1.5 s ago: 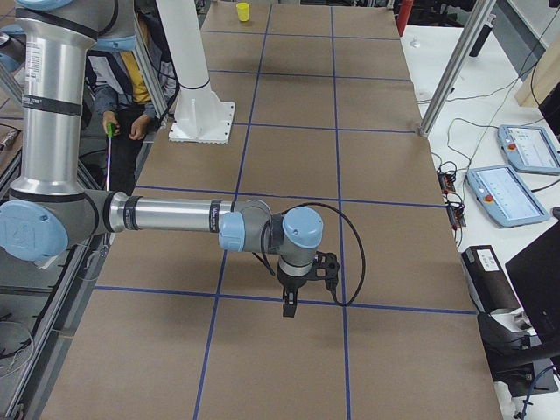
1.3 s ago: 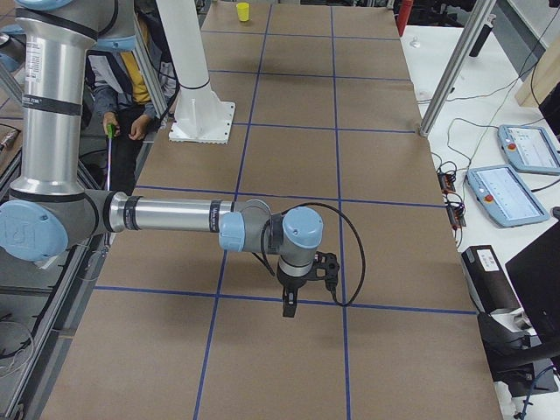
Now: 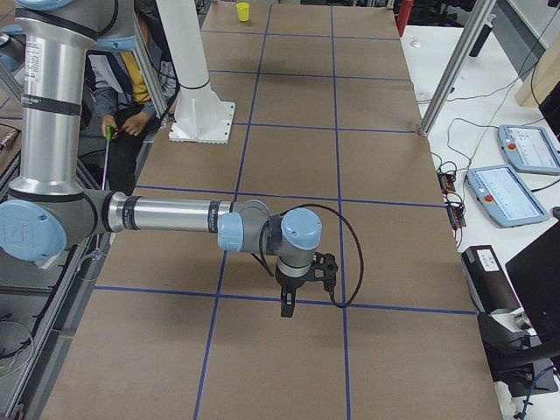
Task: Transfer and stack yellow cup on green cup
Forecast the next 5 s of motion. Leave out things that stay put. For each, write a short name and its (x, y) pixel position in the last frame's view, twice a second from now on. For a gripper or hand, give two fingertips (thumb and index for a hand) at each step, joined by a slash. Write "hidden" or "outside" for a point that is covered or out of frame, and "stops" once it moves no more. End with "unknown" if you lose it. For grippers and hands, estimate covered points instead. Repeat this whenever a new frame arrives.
bystander's hand: outside outside outside outside outside outside (535, 12)/(539, 22) (533, 14)/(536, 24) (530, 15)/(533, 26) (528, 16)/(530, 27) (526, 17)/(528, 28)
robot's left gripper: outside outside outside outside outside outside outside outside (247, 5)/(258, 3) (245, 10)/(256, 7) (243, 14)/(253, 11)
robot's right gripper: (287, 281)/(285, 311) (286, 282)/(284, 312) (285, 282)/(284, 312) (285, 280)/(284, 310) (285, 278)/(285, 308) (286, 275)/(287, 304) (287, 272)/(290, 300) (288, 268)/(291, 297) (288, 266)/(293, 293) stops

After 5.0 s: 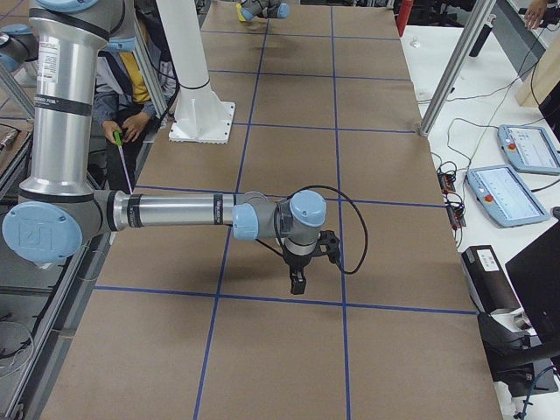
bystander's hand: (526, 18)/(528, 28) (524, 18)/(526, 29) (522, 18)/(525, 28) (522, 17)/(524, 27) (524, 14)/(526, 24) (527, 12)/(529, 20) (531, 8)/(533, 16) (534, 6)/(536, 12) outside outside outside
robot's left gripper: (242, 14)/(252, 11) (239, 16)/(248, 12) (237, 16)/(245, 12) (236, 15)/(244, 11) (236, 15)/(243, 12) (233, 8)/(240, 6) outside outside outside outside outside
robot's right gripper: (289, 264)/(294, 291) (290, 263)/(295, 290) (289, 262)/(295, 289) (289, 261)/(295, 288) (289, 261)/(295, 287) (290, 260)/(296, 286) (291, 260)/(297, 286) (291, 261)/(297, 288) (292, 259)/(298, 285) (297, 253)/(304, 279) (303, 249)/(312, 274)

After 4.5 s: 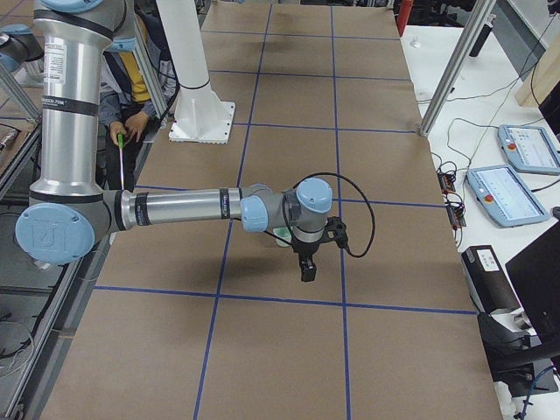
yellow cup: hidden hidden hidden hidden (348, 10) (336, 26) (323, 44) hidden hidden hidden (288, 73)
robot's left gripper: outside outside outside outside (354, 10)/(353, 16) (343, 40)/(334, 44) (326, 57)/(313, 60) (311, 68)/(298, 70) (300, 75)/(286, 76) stops
robot's right gripper: (297, 253)/(304, 279) (303, 249)/(312, 274) (310, 239)/(321, 264) (317, 229)/(329, 253) (323, 217)/(336, 239) (335, 189)/(350, 211) (342, 137)/(353, 158) (327, 85)/(335, 106) (308, 61)/(311, 82) (297, 61)/(299, 80) (293, 65)/(295, 84)

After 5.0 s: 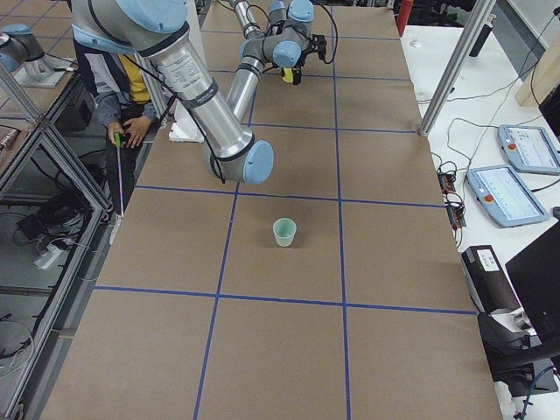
yellow cup: (288, 73) (288, 73) (288, 73) (290, 75) (303, 84) (316, 93) (325, 104) (333, 117) (341, 130) (337, 149) (326, 173)
robot's left gripper: (297, 78)/(283, 78) (296, 78)/(282, 78) (297, 78)/(278, 78) (296, 79)/(277, 79) (297, 79)/(277, 79) (303, 78)/(284, 79) (318, 79)/(302, 85) (336, 68)/(325, 79) (342, 46)/(334, 58) (339, 20)/(331, 29) (328, 0)/(324, 9)
robot's right gripper: (293, 66)/(295, 84) (291, 71)/(293, 85) (291, 74)/(291, 75) (292, 76)/(292, 77) (299, 85)/(299, 86) (318, 97)/(318, 97) (333, 106)/(333, 107) (343, 117)/(343, 118) (346, 128)/(346, 129) (346, 148)/(346, 148) (340, 173)/(341, 174)

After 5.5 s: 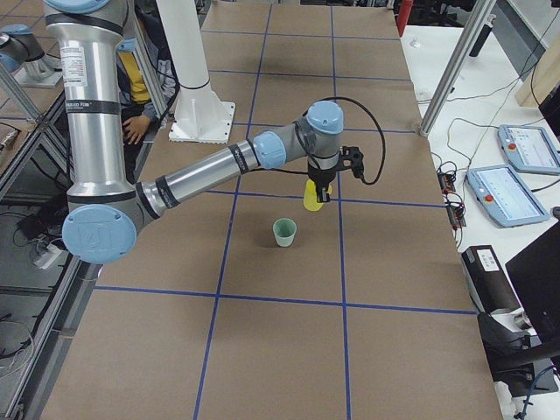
yellow cup: (316, 195) (299, 208) (288, 217) (287, 219) (286, 220) (286, 224) (285, 228) (285, 229) (285, 230) (284, 230) hidden
robot's right gripper: (322, 199)/(322, 199) (299, 217)/(299, 218) (287, 223)/(287, 224) (284, 225)/(284, 226) (287, 226)/(287, 227) (290, 224)/(290, 225) (290, 223)/(290, 226) (290, 215)/(292, 230) (294, 219)/(298, 245) (292, 246)/(297, 275) (285, 269)/(288, 300)

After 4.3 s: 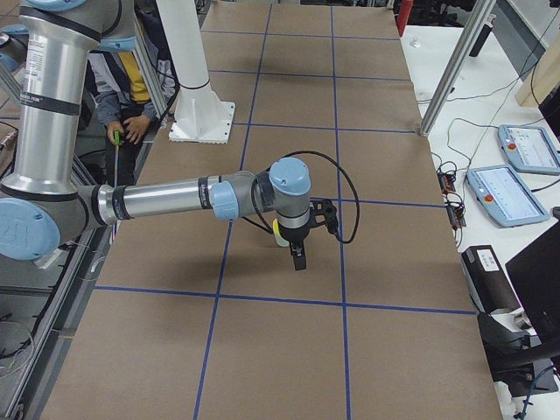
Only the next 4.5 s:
robot's right gripper: (294, 238)/(300, 265) (286, 265)/(289, 295) (284, 272)/(287, 303) stops

